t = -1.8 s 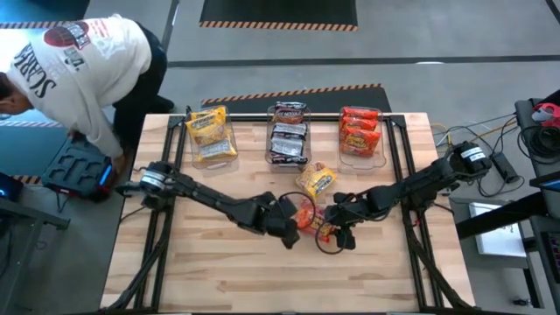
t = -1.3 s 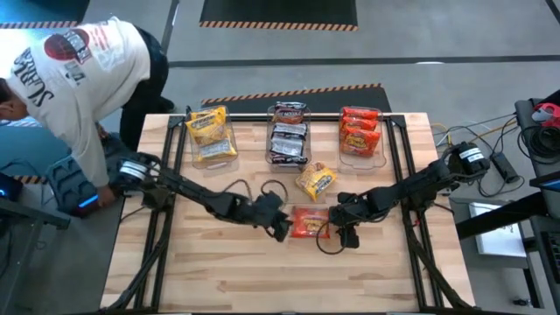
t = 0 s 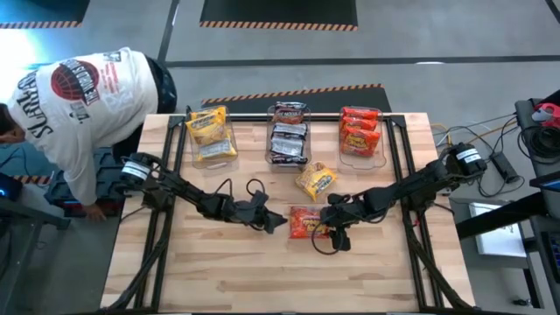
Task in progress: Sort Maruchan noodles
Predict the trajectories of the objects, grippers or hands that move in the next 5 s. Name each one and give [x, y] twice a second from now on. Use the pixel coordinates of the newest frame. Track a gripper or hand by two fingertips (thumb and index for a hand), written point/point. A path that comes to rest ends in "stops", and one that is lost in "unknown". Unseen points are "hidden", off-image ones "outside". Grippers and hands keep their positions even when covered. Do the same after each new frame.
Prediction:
red ramen packet: [309, 222] [311, 221] [313, 221] [314, 220] [314, 220] [315, 220] [317, 218] [319, 216] [324, 215] stops
hand on the right: [87, 216]/[96, 221] [92, 216]/[101, 221] [96, 207]/[104, 213] [123, 155]/[130, 161] [165, 74]/[171, 80] [245, 45]/[252, 51] [351, 51]/[358, 56] [457, 57]/[464, 61] [471, 60]/[479, 69] outside outside
robot's left gripper: [283, 218]/[287, 221] [292, 226]/[297, 230] [299, 220]/[304, 225] [302, 219]/[306, 222] [302, 219]/[305, 222] [305, 217]/[306, 223] [308, 210]/[309, 217] [314, 214]/[314, 221] [316, 211]/[316, 219] [315, 215]/[314, 223] [317, 216]/[316, 223]
robot's right gripper: [324, 235]/[324, 224] [326, 235]/[325, 224] [326, 235]/[325, 224] [326, 235]/[325, 224] [332, 232]/[330, 221] [333, 222]/[332, 210] [324, 215]/[324, 201] [324, 217]/[324, 204] stops

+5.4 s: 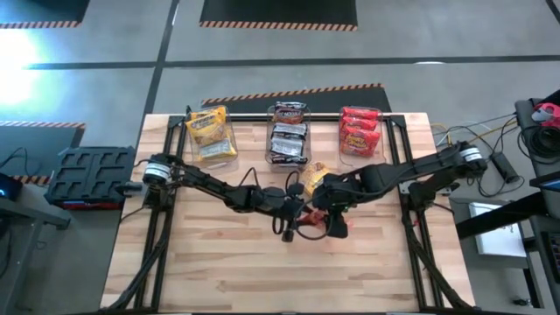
red ramen packet: [326, 218] [326, 218] [327, 217] [327, 199] [327, 181] [327, 166] [325, 163] [322, 159] [315, 161] [312, 164] [308, 169]
robot's left gripper: [318, 216]/[317, 224] [319, 215]/[318, 222] [319, 214]/[318, 222] [320, 209]/[319, 221] [317, 210]/[317, 222] [324, 200]/[326, 211] [319, 176]/[322, 187] [290, 143]/[294, 153] [289, 167]/[289, 179] [290, 165]/[290, 179] [297, 167]/[295, 183]
robot's right gripper: [321, 219]/[320, 207] [321, 221]/[320, 208] [321, 217]/[321, 211] [328, 216]/[328, 209] [338, 194]/[339, 188] [327, 163]/[331, 157] [329, 149]/[333, 142] [337, 153]/[340, 147] [331, 163]/[332, 156] [324, 171]/[325, 163] [322, 174]/[323, 167]

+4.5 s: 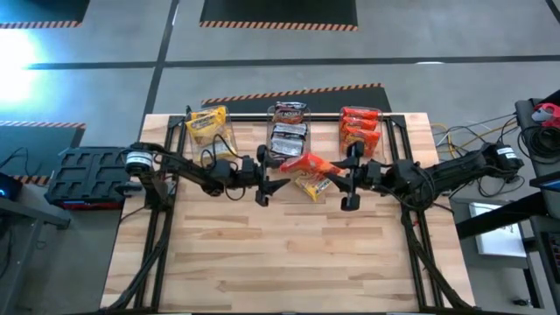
red ramen packet: [312, 164] [308, 169] [306, 172] [307, 172] [308, 173] [311, 176] [321, 179] [335, 166] [349, 152] [360, 142] [359, 144]
robot's left gripper: [290, 165]/[290, 179] [297, 167]/[295, 183] [299, 168]/[297, 182] [299, 173]/[298, 180] [299, 172]/[298, 180] [305, 175]/[304, 183] [315, 175]/[315, 183] [324, 158]/[325, 165] [347, 144]/[347, 150] [356, 142]/[356, 149] [352, 142]/[353, 148]
robot's right gripper: [324, 171]/[325, 163] [322, 174]/[323, 167] [320, 175]/[321, 168] [318, 179]/[319, 166] [317, 183]/[319, 166] [330, 180]/[332, 165] [338, 183]/[340, 168] [356, 174]/[362, 160] [373, 171]/[381, 159] stops

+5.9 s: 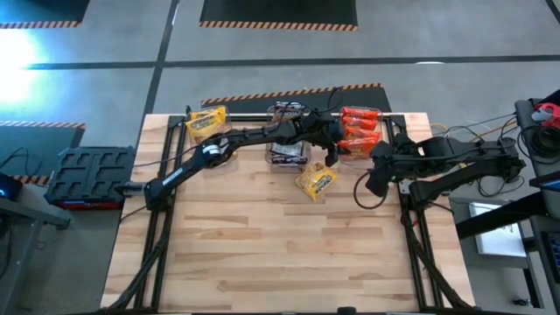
yellow ramen packet: [316, 180] [316, 180] [316, 180] [316, 180] [316, 180] [316, 180] hidden hidden [296, 201] stops
robot's left gripper: [350, 146]/[351, 152] [351, 145]/[352, 152] [352, 138]/[354, 147] [338, 153]/[338, 162] [329, 165]/[331, 174] [319, 176]/[323, 186] [317, 182]/[320, 192] [306, 193]/[308, 204] [290, 196]/[292, 208] [287, 176]/[289, 189] [304, 164]/[306, 176]

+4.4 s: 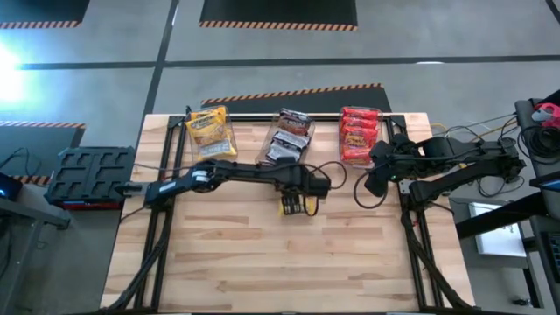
yellow ramen packet: [297, 202] [297, 202] [297, 202] [297, 202] [297, 202] [297, 202] [297, 203] [297, 203] [299, 206] [300, 209] [302, 213]
robot's left gripper: [286, 179]/[287, 192] [302, 165]/[304, 178] [302, 176]/[304, 189] [279, 190]/[284, 205] [272, 191]/[283, 201] [273, 188]/[285, 196] [278, 190]/[291, 198] [282, 191]/[294, 198] [285, 198]/[292, 203] [288, 200]/[292, 203] [291, 201]/[292, 202]

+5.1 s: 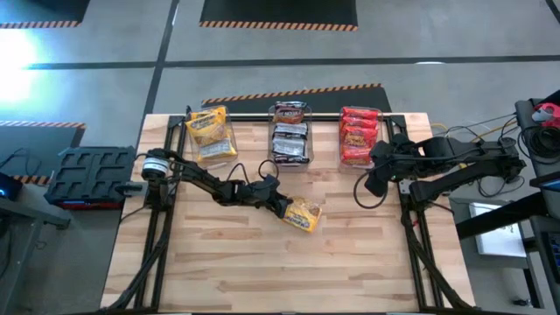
yellow ramen packet: [302, 214] [304, 214] [304, 216] [304, 222] [303, 230] stops
robot's left gripper: [292, 201]/[292, 202] [295, 200]/[295, 200] [297, 199]/[297, 199] [300, 205]/[300, 205] [304, 213]/[304, 213] [303, 216]/[303, 216] [294, 234]/[294, 234] [287, 249]/[287, 249] [285, 247]/[288, 249] [283, 238]/[287, 238] [277, 234]/[281, 234]
robot's right gripper: [366, 170]/[374, 158] [365, 170]/[372, 158] [358, 170]/[366, 158] [356, 182]/[363, 170] [335, 199]/[339, 188] [327, 211]/[329, 201] [319, 224]/[320, 215] [316, 229]/[316, 220] stops

